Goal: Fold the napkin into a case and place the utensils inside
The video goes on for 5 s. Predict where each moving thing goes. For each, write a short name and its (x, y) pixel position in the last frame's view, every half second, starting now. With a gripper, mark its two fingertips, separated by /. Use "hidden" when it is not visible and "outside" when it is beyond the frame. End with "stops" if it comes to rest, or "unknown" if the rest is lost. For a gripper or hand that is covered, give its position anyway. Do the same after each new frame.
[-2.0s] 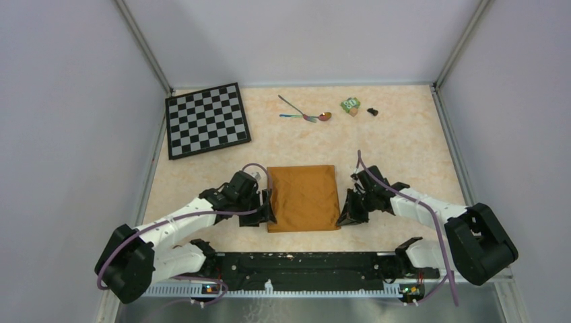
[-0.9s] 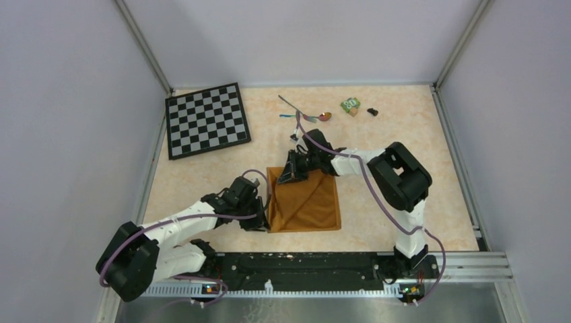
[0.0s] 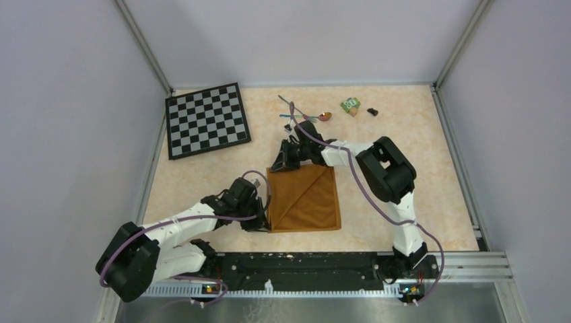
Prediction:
robot's right gripper: (271, 171)/(271, 171) (273, 172)/(273, 172) (273, 172)/(273, 172) (273, 172)/(273, 172) (273, 172)/(273, 172) (266, 158)/(272, 159) (285, 176)/(292, 178) (277, 200)/(284, 202) (296, 183)/(302, 186) (307, 169)/(313, 173) (313, 162)/(320, 165)

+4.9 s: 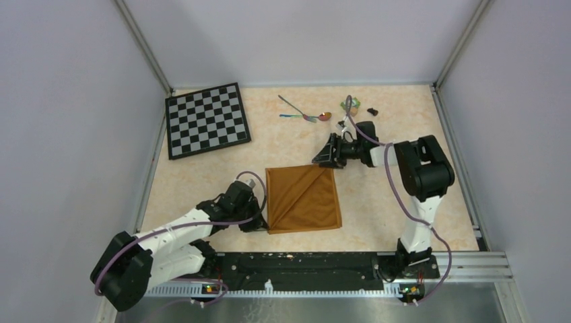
orange-brown cloth napkin: (303, 198) (303, 198) (303, 198) (303, 197) (303, 196) (305, 193) (307, 185) stops
robot's left gripper: (267, 228)/(268, 228) (264, 197)/(279, 194) (264, 173)/(274, 173) (267, 176)/(269, 176) (264, 174)/(270, 174) (265, 176)/(271, 175) (268, 175)/(268, 175) (248, 166)/(258, 163) (233, 173)/(242, 168) stops
robot's right gripper: (313, 162)/(319, 165) (319, 198)/(323, 198) (325, 209)/(325, 209) (327, 208)/(327, 208) (328, 204)/(328, 204) (327, 200)/(327, 200) (334, 181)/(334, 181) (294, 207)/(303, 197) (290, 217)/(295, 210) (292, 222)/(298, 214) (291, 220)/(293, 217)

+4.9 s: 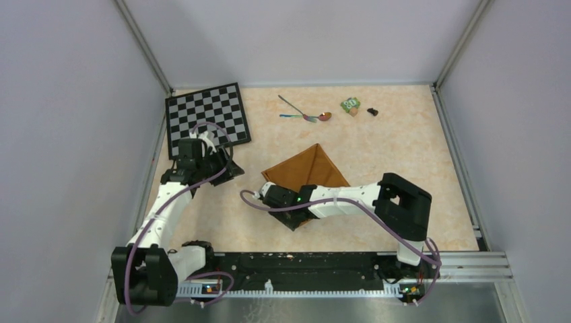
orange-brown cloth napkin: (307, 185) (307, 182) (306, 182) (305, 182) (304, 182) (301, 183) (238, 190) (223, 198) (237, 204) (267, 200) (267, 200)
robot's left gripper: (233, 176)/(243, 171) (241, 187)/(254, 179) (266, 203)/(276, 189) (266, 193)/(271, 180) (267, 185)/(270, 176) (265, 179)/(265, 179) (222, 165)/(222, 165) (198, 154)/(198, 154) (261, 172)/(261, 172) (301, 166)/(312, 166) (291, 188)/(309, 189)
robot's right gripper: (291, 223)/(295, 217) (292, 215)/(292, 215) (292, 212)/(292, 212) (293, 211)/(293, 211) (293, 210)/(293, 210) (292, 210)/(292, 210) (242, 218)/(242, 218) (208, 215)/(208, 215) (270, 221)/(270, 221) (298, 222)/(301, 223) (318, 211)/(324, 213)

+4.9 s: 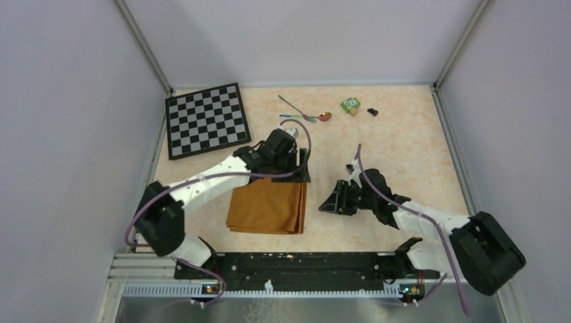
orange-brown cloth napkin: (267, 200) (267, 200) (267, 200) (267, 200) (268, 201) (269, 202) (269, 203) (275, 194) (283, 183) (287, 181) (287, 181)
robot's left gripper: (292, 180)/(310, 181) (291, 220)/(304, 224) (290, 225)/(296, 227) (296, 228)/(296, 228) (301, 228)/(301, 228) (297, 225)/(307, 227) (271, 196)/(288, 194) (256, 181)/(272, 175) (253, 170)/(267, 162) stops
robot's right gripper: (320, 208)/(326, 209) (308, 217)/(312, 218) (301, 218)/(304, 219) (300, 218)/(300, 218) (300, 217)/(300, 217) (303, 216)/(308, 217) (299, 187)/(306, 188) (304, 167)/(304, 167) (306, 173)/(311, 172) (320, 192)/(325, 191) (323, 188)/(331, 187)

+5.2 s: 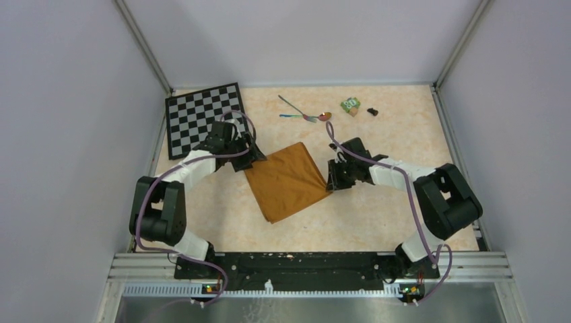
orange-brown cloth napkin: (287, 181) (288, 181) (291, 182) (295, 184) (294, 184) (294, 183) (294, 183) (296, 181) (299, 178) stops
robot's left gripper: (253, 165)/(265, 158) (252, 170)/(258, 167) (247, 172)/(257, 167) (229, 154)/(249, 145) (203, 156)/(219, 141) (206, 158)/(221, 144) (209, 161)/(223, 148) (232, 183)/(242, 169) (255, 190)/(264, 175) (260, 179)/(266, 170) (256, 185)/(264, 173)
robot's right gripper: (328, 189)/(331, 189) (330, 188)/(330, 188) (337, 188)/(339, 187) (303, 193)/(318, 183) (274, 224)/(284, 214) (279, 225)/(287, 217) (282, 219)/(282, 219) (289, 215)/(289, 215) (294, 205)/(294, 205) (298, 203)/(298, 203) (297, 200)/(297, 200)

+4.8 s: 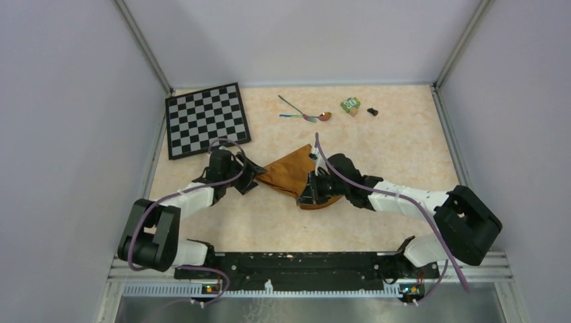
orange-brown cloth napkin: (300, 177) (300, 177) (297, 178) (297, 184) (299, 187) (292, 189) (277, 191) (270, 194) stops
robot's left gripper: (257, 183)/(266, 170) (259, 185)/(265, 176) (259, 177)/(260, 176) (250, 176)/(250, 176) (262, 171)/(262, 171) (265, 172)/(265, 172) (242, 168)/(242, 168) (243, 176)/(243, 176) (236, 184)/(236, 184) (242, 181)/(242, 181) (242, 181)/(242, 181)
robot's right gripper: (298, 200)/(298, 200) (297, 201)/(297, 201) (297, 206)/(297, 206) (289, 218)/(289, 218) (298, 218)/(298, 218) (300, 220)/(300, 220) (278, 224)/(278, 224) (282, 224)/(282, 224) (283, 223)/(283, 223) (285, 221)/(285, 221) (287, 219)/(294, 216)

